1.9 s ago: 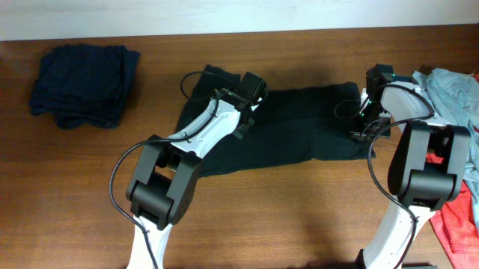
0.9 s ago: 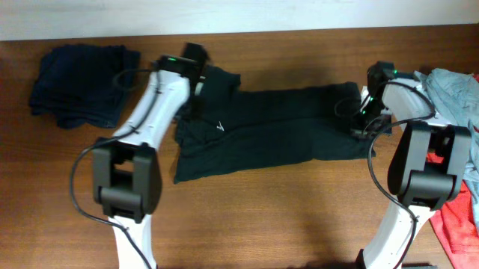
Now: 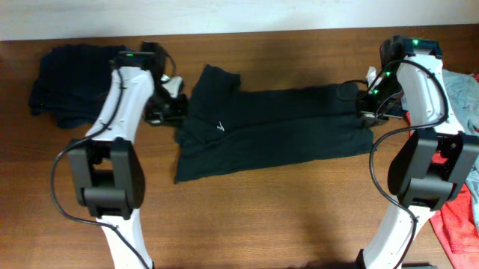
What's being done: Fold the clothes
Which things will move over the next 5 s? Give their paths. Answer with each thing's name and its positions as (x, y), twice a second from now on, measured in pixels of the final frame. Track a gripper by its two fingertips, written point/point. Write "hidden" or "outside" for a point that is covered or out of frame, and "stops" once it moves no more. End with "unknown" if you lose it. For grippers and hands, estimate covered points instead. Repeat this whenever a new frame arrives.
robot's left gripper: (182, 126)/(182, 126) (189, 152)/(189, 152) (180, 149)/(180, 149) (166, 148)/(167, 148) (154, 133)/(158, 133) (164, 51)/(194, 52) (179, 48)/(205, 50) (182, 58)/(207, 60) (182, 61)/(207, 62) (182, 63)/(207, 64) (194, 59)/(209, 61)
robot's right gripper: (362, 128)/(362, 128) (351, 143)/(351, 143) (348, 159)/(348, 159) (351, 163)/(351, 163) (354, 157)/(355, 157) (350, 97)/(375, 102) (359, 83)/(389, 86) (352, 96)/(377, 98) (351, 93)/(371, 95) (349, 97)/(368, 99) (351, 97)/(362, 98)

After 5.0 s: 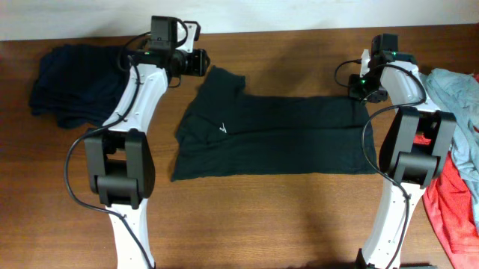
dark green T-shirt: (267, 133) (267, 133) (267, 133) (267, 133) (269, 133) (271, 134) (272, 134) (273, 138) (273, 143) (273, 146) (273, 149)
robot's left gripper: (194, 59)/(209, 61) (205, 69)/(225, 72) (205, 76)/(219, 78) (211, 79)/(211, 79) (206, 76)/(206, 76) (202, 85)/(202, 85) (196, 82)/(196, 82) (191, 96)/(191, 96) (186, 114)/(186, 114) (184, 124)/(184, 124) (186, 137)/(186, 137)
robot's right gripper: (351, 97)/(362, 98) (351, 97)/(362, 98) (352, 97)/(362, 98) (352, 97)/(362, 98) (356, 97)/(356, 97) (356, 101)/(357, 101) (359, 104)/(359, 104) (358, 99)/(358, 99) (357, 113)/(358, 113) (359, 124)/(359, 124) (362, 128)/(363, 128)

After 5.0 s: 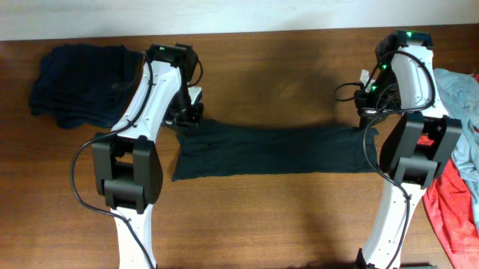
robot's left gripper: (186, 137)/(186, 137) (186, 144)/(186, 144) (184, 142)/(193, 142) (187, 93)/(199, 94) (201, 96)/(205, 96) (202, 98)/(206, 98) (194, 96)/(215, 98) (188, 95)/(221, 99) stops
robot's right gripper: (362, 128)/(363, 128) (358, 135)/(359, 135) (354, 133)/(365, 134) (350, 108)/(368, 110) (345, 119)/(345, 119) (324, 126)/(325, 126) (325, 129)/(325, 129) (331, 126)/(336, 127) (354, 114)/(366, 115) (359, 121)/(371, 121) (364, 131)/(373, 132)

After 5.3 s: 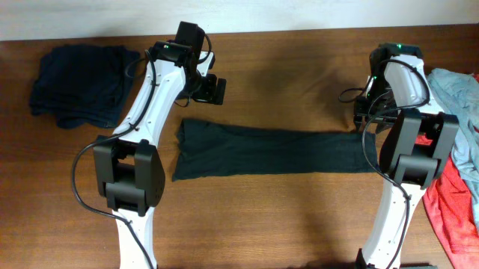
robot's right gripper: (357, 130)/(376, 132) (359, 133)/(373, 135) (364, 134)/(365, 134) (366, 142)/(366, 142) (367, 147)/(368, 147) (361, 146)/(361, 146) (360, 148)/(360, 148) (364, 156)/(364, 156) (364, 156)/(365, 156) (366, 160)/(370, 160) (368, 160)/(373, 160)

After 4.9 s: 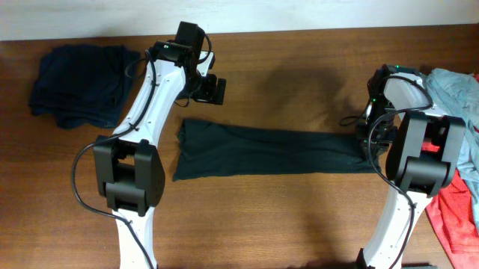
robot's left gripper: (188, 95)/(221, 99) (188, 95)/(221, 99) (188, 95)/(221, 99) (188, 95)/(221, 99) (188, 95)/(221, 99) (188, 95)/(221, 99) (184, 88)/(217, 92) (128, 92)/(162, 86) stops
robot's right gripper: (367, 159)/(372, 160) (367, 165)/(380, 166) (380, 127)/(390, 128) (327, 103)/(327, 103) (264, 98)/(264, 98) (252, 118)/(252, 118) (253, 122)/(253, 122) (226, 117)/(235, 109) (221, 123)/(231, 115) (214, 129)/(223, 120) (213, 132)/(221, 122)

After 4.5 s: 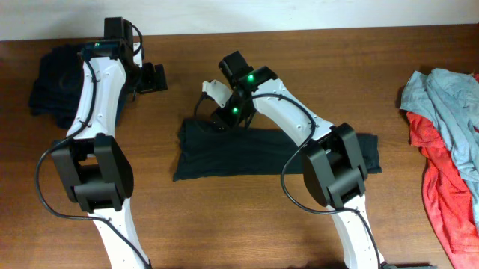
robot's right gripper: (214, 129)/(223, 120) (213, 132)/(221, 122) (214, 130)/(219, 124) (215, 129)/(215, 129) (217, 141)/(217, 141) (214, 153)/(214, 153) (212, 174)/(217, 169) (218, 161)/(225, 155) (323, 114)/(336, 114) (371, 131)/(390, 139) (362, 145)/(380, 153)

